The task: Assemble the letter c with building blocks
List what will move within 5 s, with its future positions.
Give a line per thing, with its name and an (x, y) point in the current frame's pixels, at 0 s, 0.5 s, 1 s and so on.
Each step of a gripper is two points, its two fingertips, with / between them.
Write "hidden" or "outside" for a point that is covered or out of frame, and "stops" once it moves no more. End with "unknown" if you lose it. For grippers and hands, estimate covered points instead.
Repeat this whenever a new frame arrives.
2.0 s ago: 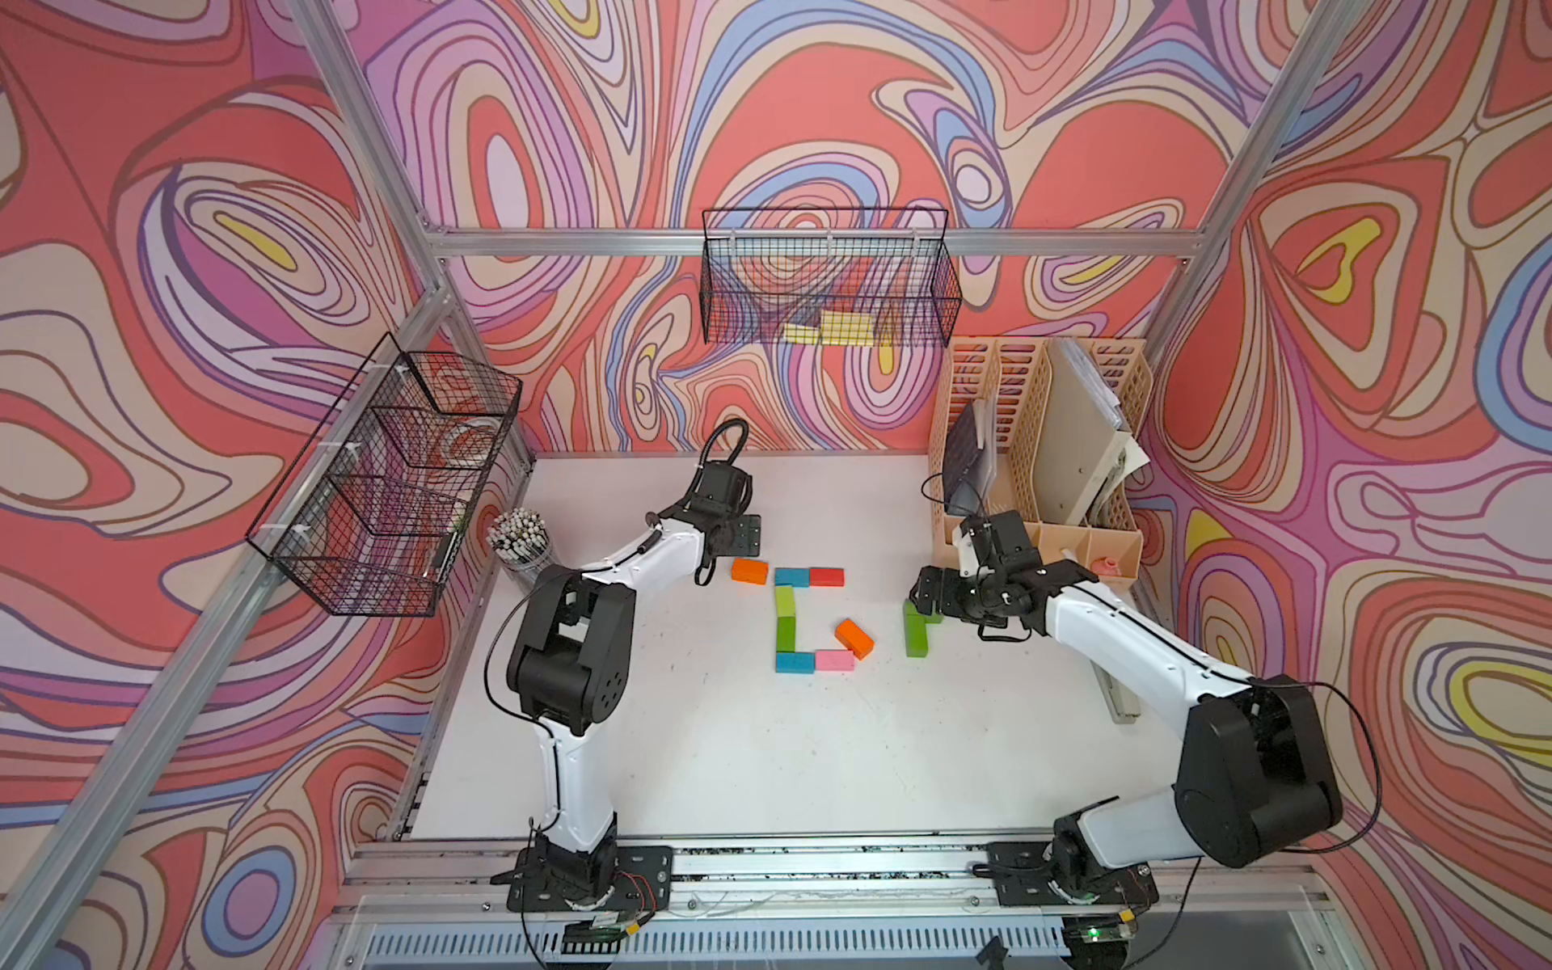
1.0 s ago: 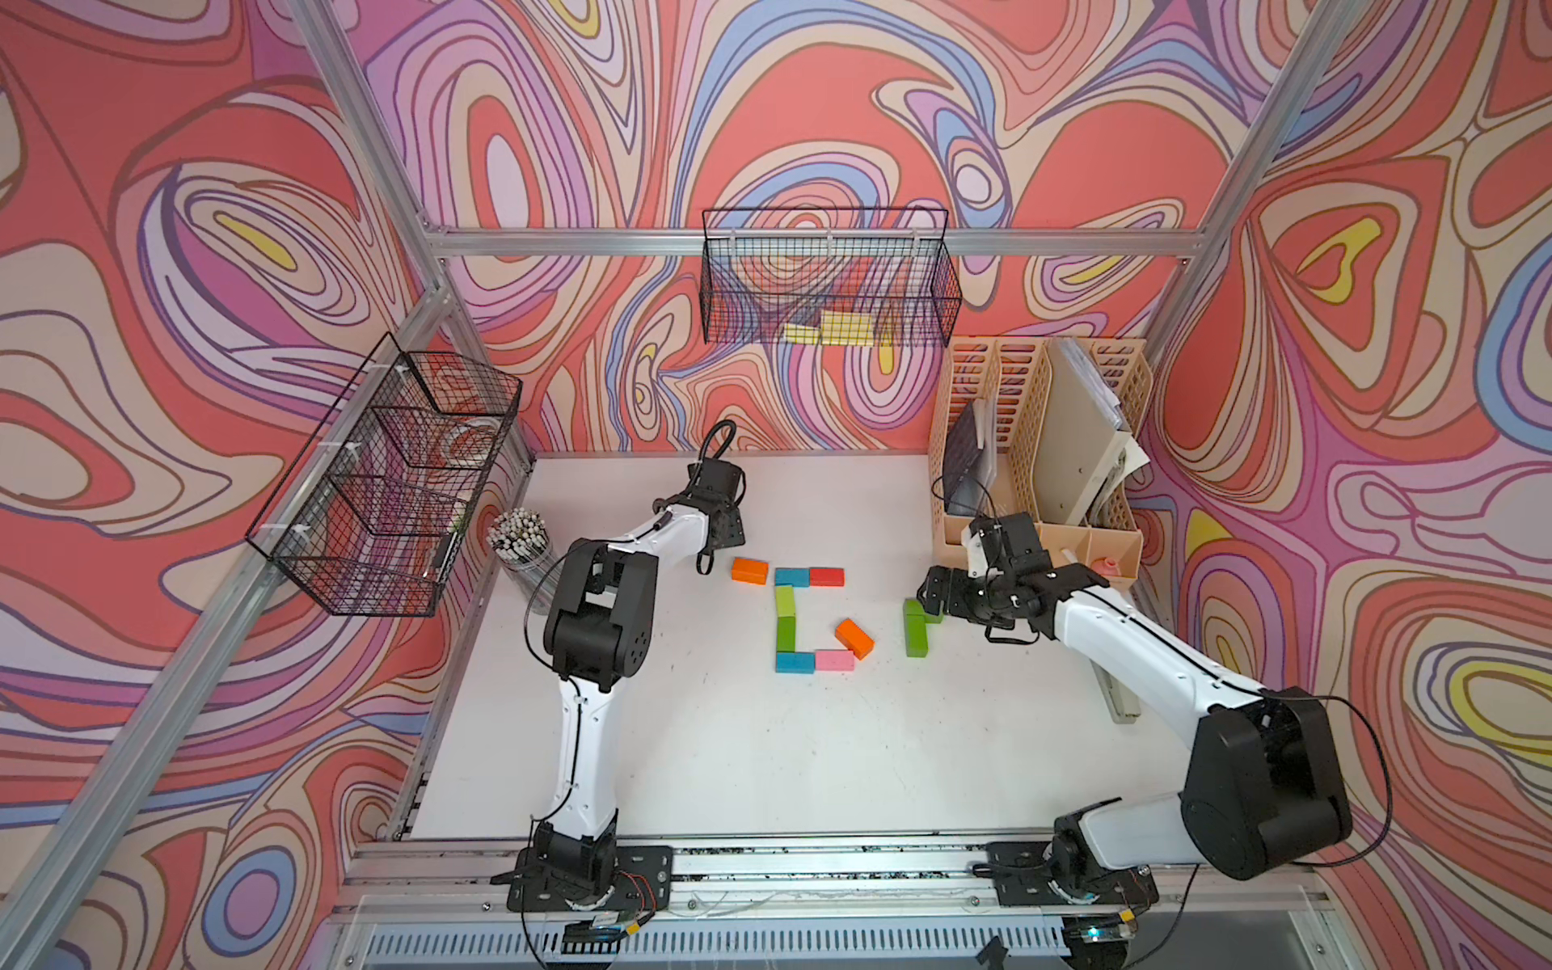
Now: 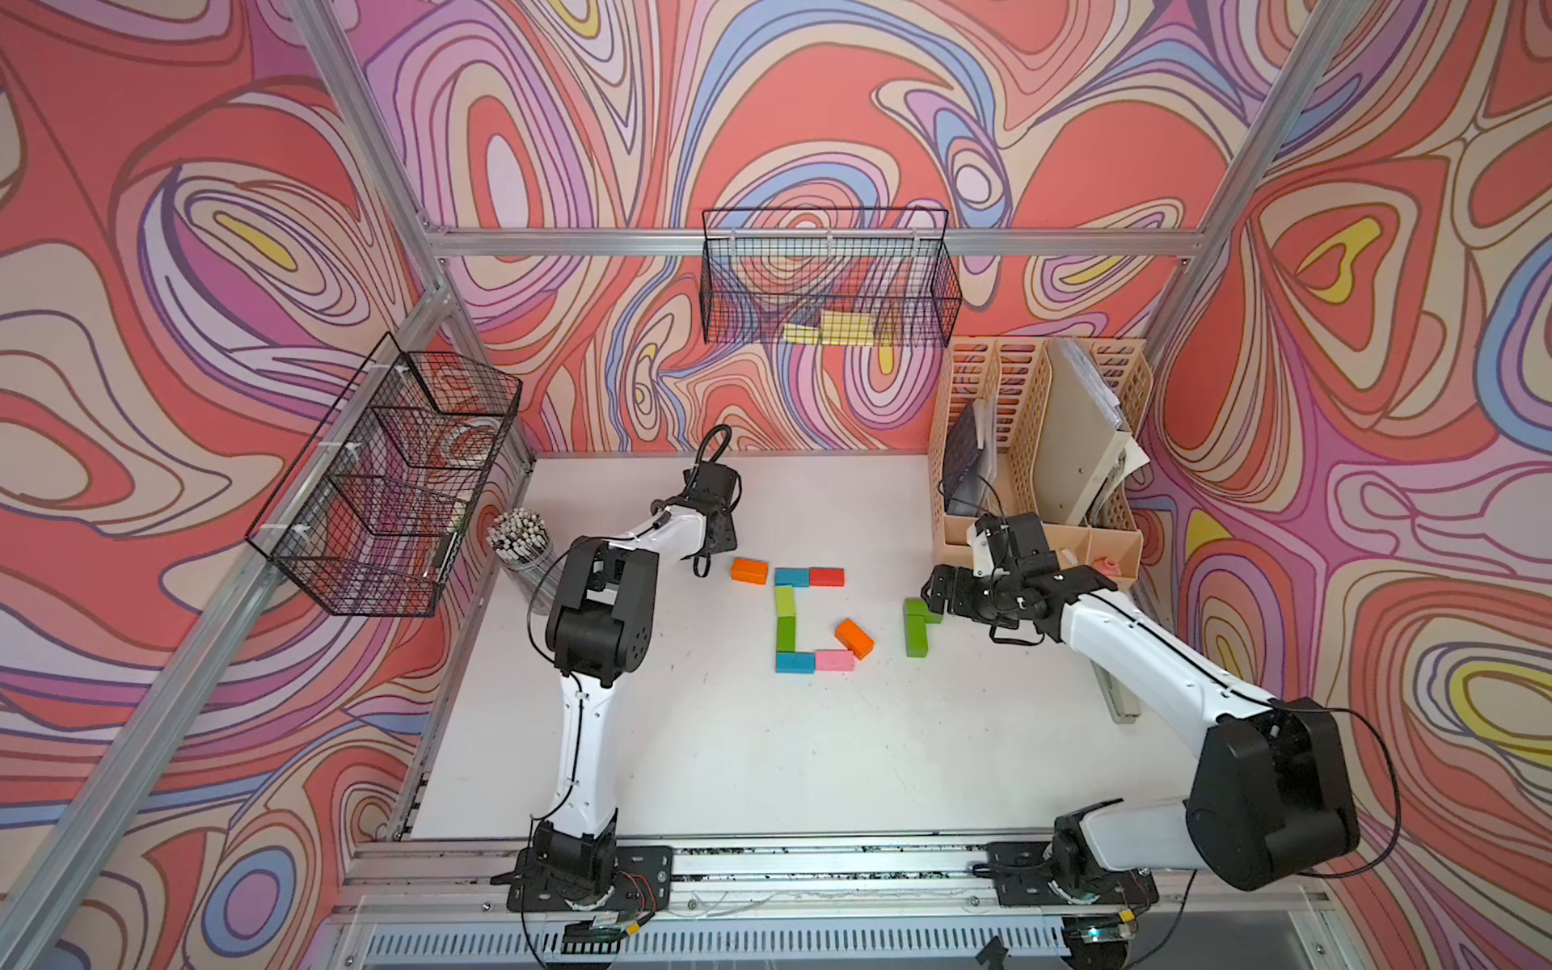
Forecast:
robot's left gripper: (690, 542)/(720, 536) (690, 541)/(705, 537) (694, 563)/(712, 560) (782, 617)/(802, 618) (857, 688)/(878, 691) (887, 695)/(907, 698) (895, 701)/(915, 702) (896, 701)/(926, 704) (877, 688)/(904, 691) (775, 660)/(799, 661) (761, 676)/(783, 677)
robot's right gripper: (924, 593)/(973, 604) (924, 593)/(973, 604) (922, 604)/(965, 616) (932, 631)/(967, 644) (948, 625)/(983, 641) (959, 626)/(996, 644) (959, 625)/(998, 644) (960, 626)/(997, 644) (957, 635)/(988, 650) (944, 661)/(971, 671) (915, 677)/(952, 688)

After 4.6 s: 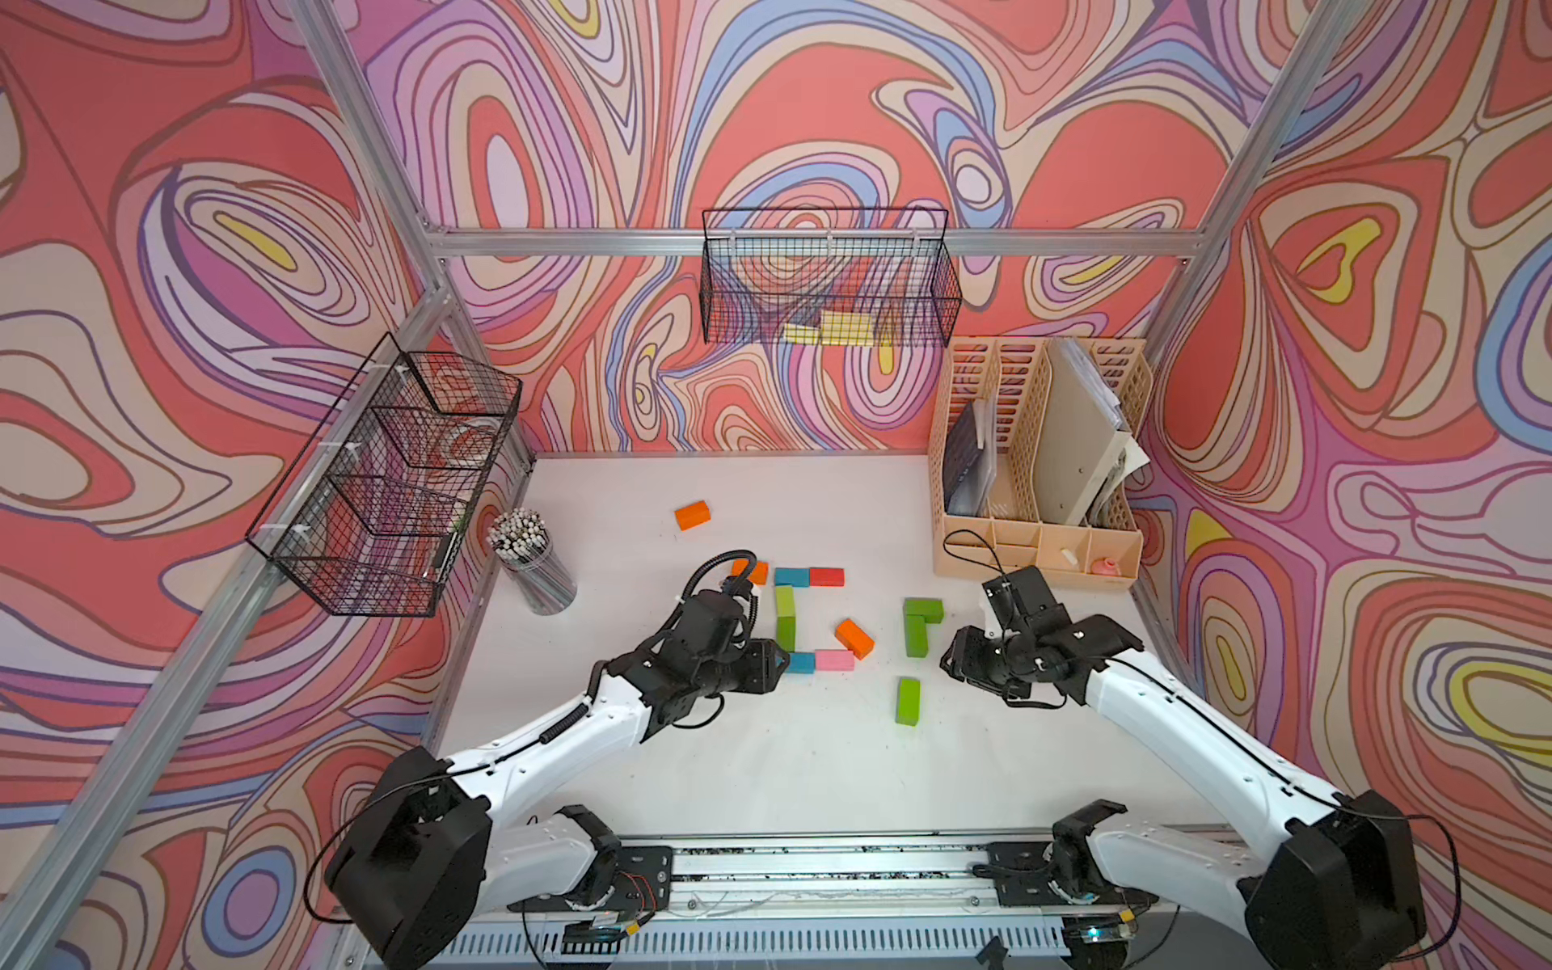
robot's right gripper: (942, 663)/(970, 674) (912, 680)/(951, 692) (890, 689)/(925, 698) (895, 696)/(914, 701) (911, 698)/(930, 701) (916, 687)/(938, 689) (911, 685)/(937, 689) (909, 693)/(936, 697) (916, 691)/(935, 694) stops

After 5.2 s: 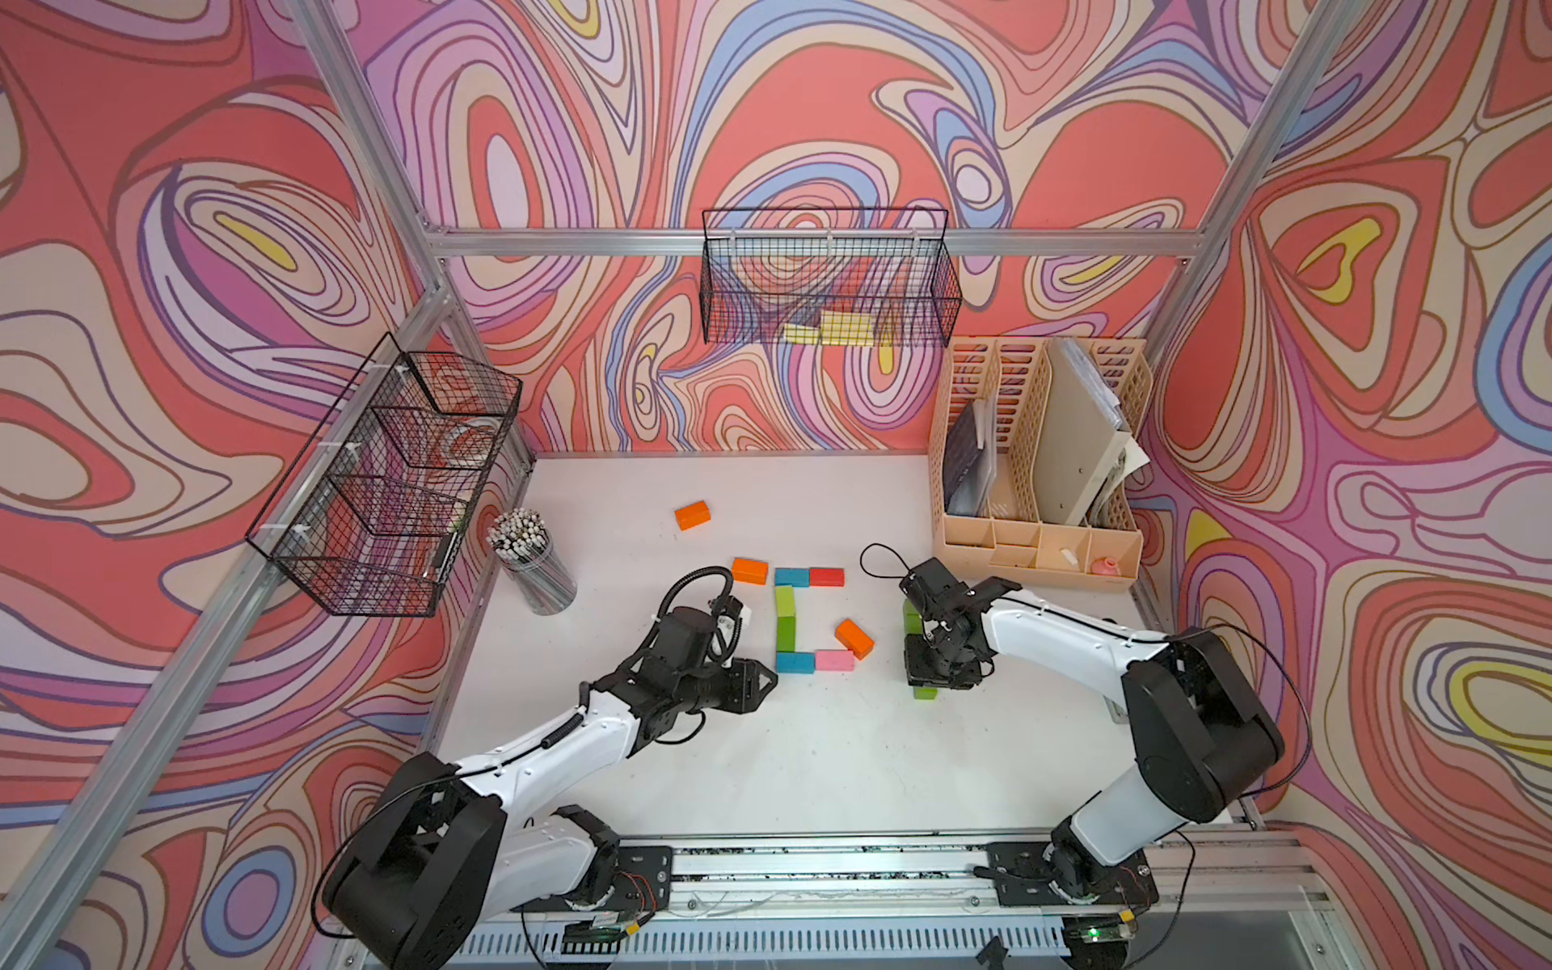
robot's left gripper: (754, 677)/(776, 680) (754, 677)/(776, 680) (754, 677)/(776, 680) (754, 677)/(776, 680) (754, 677)/(776, 680) (754, 676)/(776, 680) (735, 666)/(762, 668) (707, 590)/(750, 585) (718, 565)/(761, 568) (721, 566)/(772, 573) (728, 570)/(773, 577)
robot's right gripper: (911, 680)/(938, 682) (915, 689)/(937, 692) (915, 689)/(937, 691) (913, 685)/(934, 687) (911, 683)/(932, 685) (909, 680)/(936, 683) (908, 625)/(950, 631) (902, 605)/(945, 611) (909, 606)/(951, 614) stops

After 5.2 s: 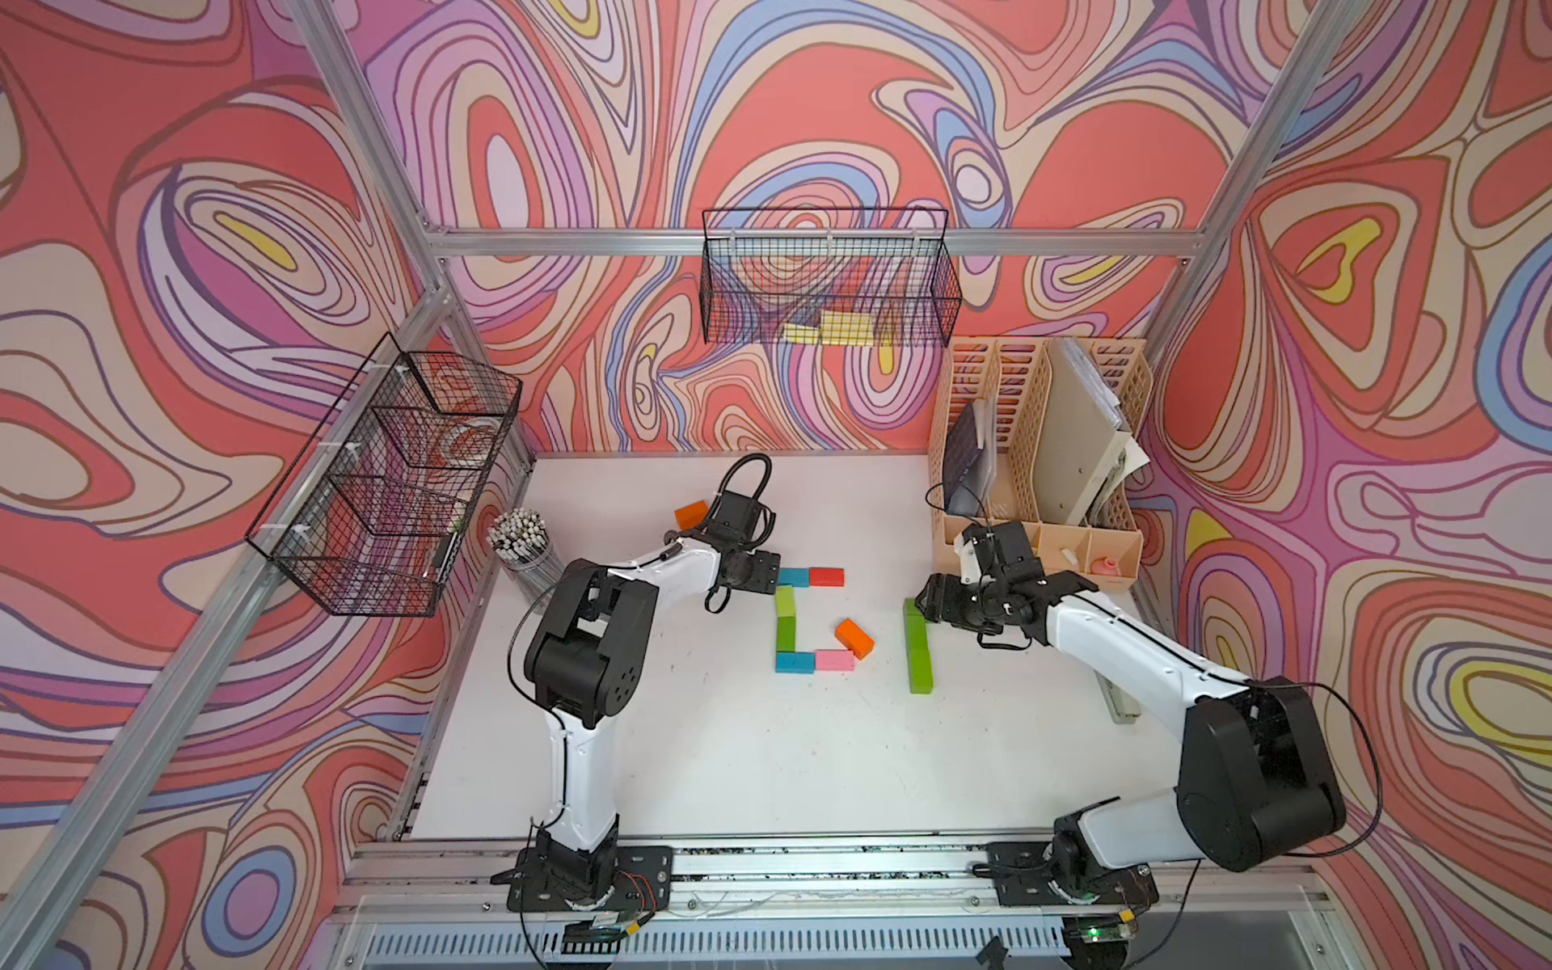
orange block: hidden hidden (786, 572) (799, 579) (821, 590) (840, 598) (855, 603) (896, 624) (923, 660) (929, 686) hidden
robot's left gripper: (731, 570)/(773, 576) (742, 569)/(770, 572) (749, 556)/(780, 554) (790, 607)/(810, 588) (819, 609)/(833, 587) (824, 609)/(837, 588) (807, 609)/(830, 587) (745, 640)/(785, 642) (737, 652)/(778, 660) stops
robot's right gripper: (918, 602)/(953, 611) (920, 605)/(952, 613) (903, 602)/(927, 604) (860, 623)/(877, 600) (833, 627)/(848, 600) (830, 610)/(839, 595) (845, 615)/(856, 600) (900, 634)/(913, 619) (947, 679)/(952, 659) (949, 707)/(949, 686) (956, 719)/(953, 699)

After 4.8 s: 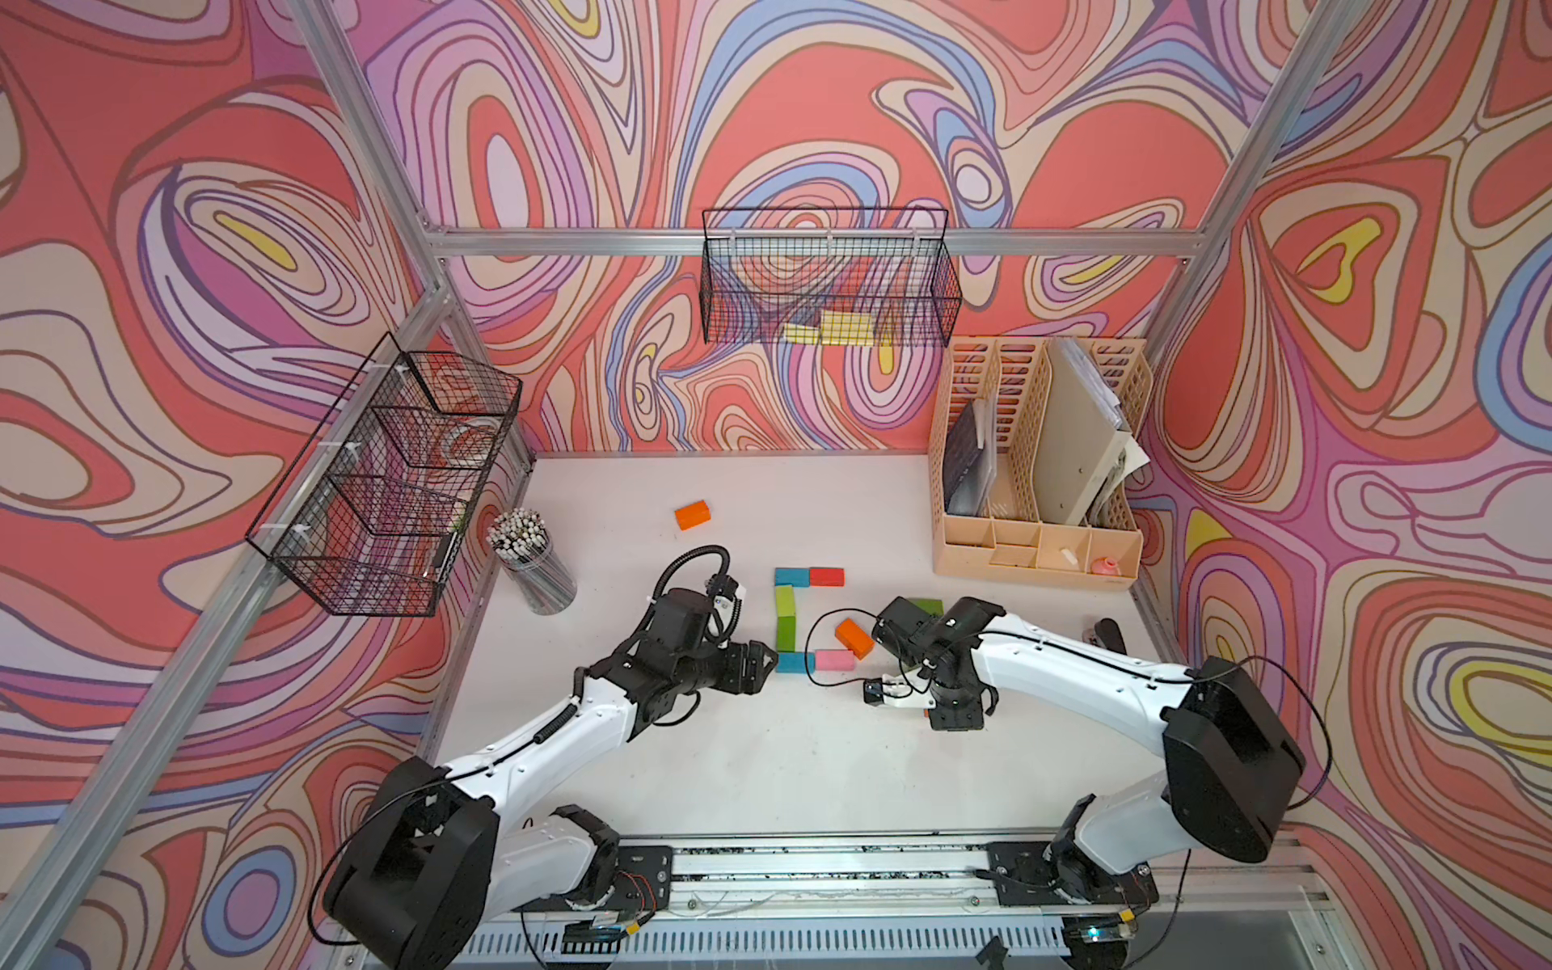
robot's right gripper: (956, 716)/(954, 695) (952, 714)/(949, 694) (946, 710)/(943, 690) (943, 711)/(941, 691) (943, 711)/(941, 692) (942, 713)/(941, 688) (951, 712)/(950, 687) (944, 712)/(946, 701) (926, 718)/(926, 717) (930, 728)/(931, 728) (934, 728)/(934, 727)

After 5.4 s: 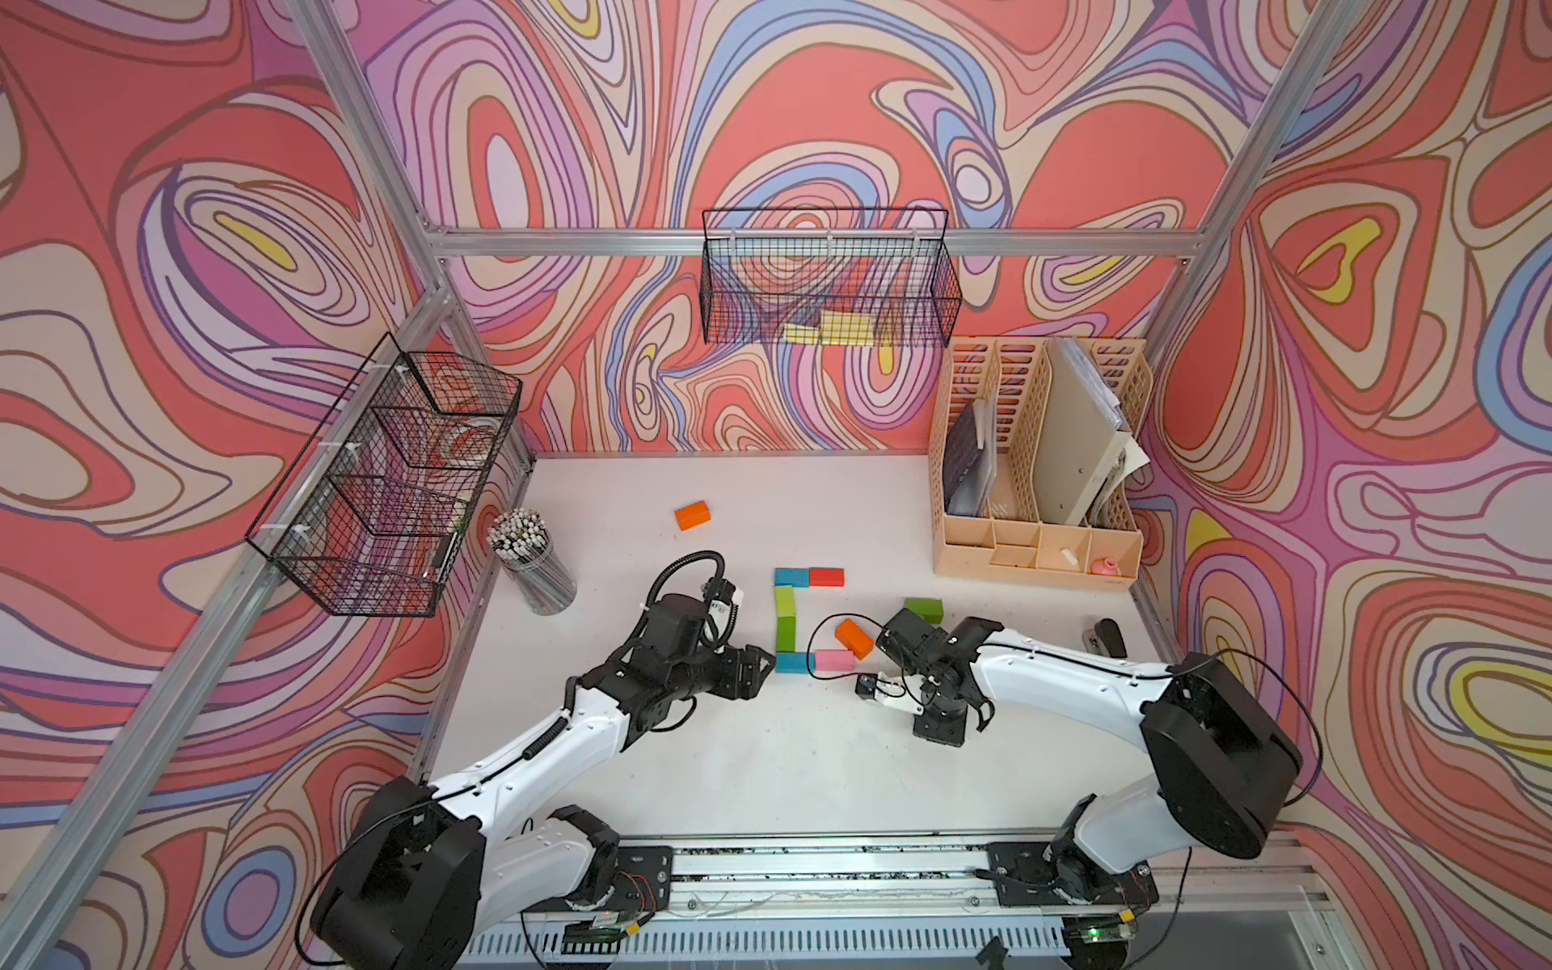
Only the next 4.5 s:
robot's right gripper: (935, 721)/(935, 720) (934, 715)/(934, 714) (932, 709)/(932, 709) (965, 684)/(965, 683) (966, 694)/(966, 693) (964, 697)/(964, 696) (962, 697)/(963, 697) (961, 697)/(962, 697) (960, 695)/(961, 695) (985, 648)/(988, 646)

